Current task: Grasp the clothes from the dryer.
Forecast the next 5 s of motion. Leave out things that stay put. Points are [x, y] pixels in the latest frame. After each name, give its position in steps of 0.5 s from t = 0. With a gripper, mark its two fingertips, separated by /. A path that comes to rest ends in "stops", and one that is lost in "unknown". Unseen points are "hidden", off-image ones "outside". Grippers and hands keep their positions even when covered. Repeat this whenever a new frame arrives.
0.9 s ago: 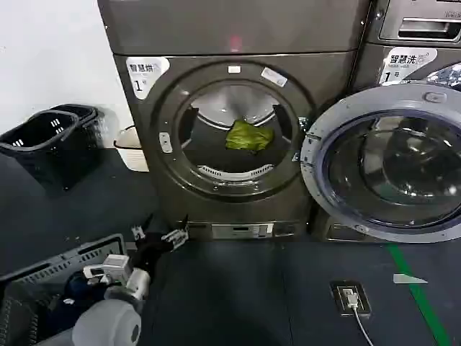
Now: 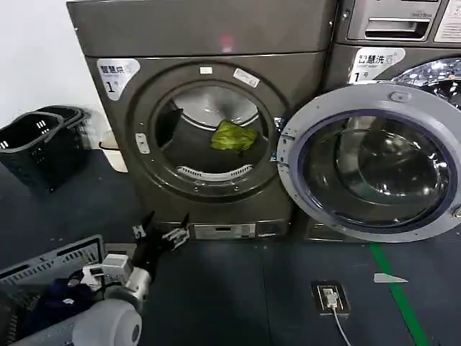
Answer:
green cloth: [233, 137] [223, 137] [219, 139] [220, 143] [219, 150] [219, 157] [219, 166] [219, 176] [219, 183] hidden hidden

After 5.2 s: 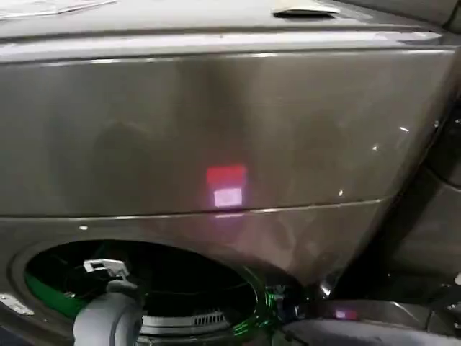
robot gripper: [156, 208]/[191, 210] [159, 201]/[193, 204] [163, 197]/[195, 201] [171, 208]/[200, 212] [176, 214]/[203, 218] [181, 220]/[204, 223] [187, 222]/[199, 224] [187, 218]/[192, 220] [177, 210]/[183, 211] stops

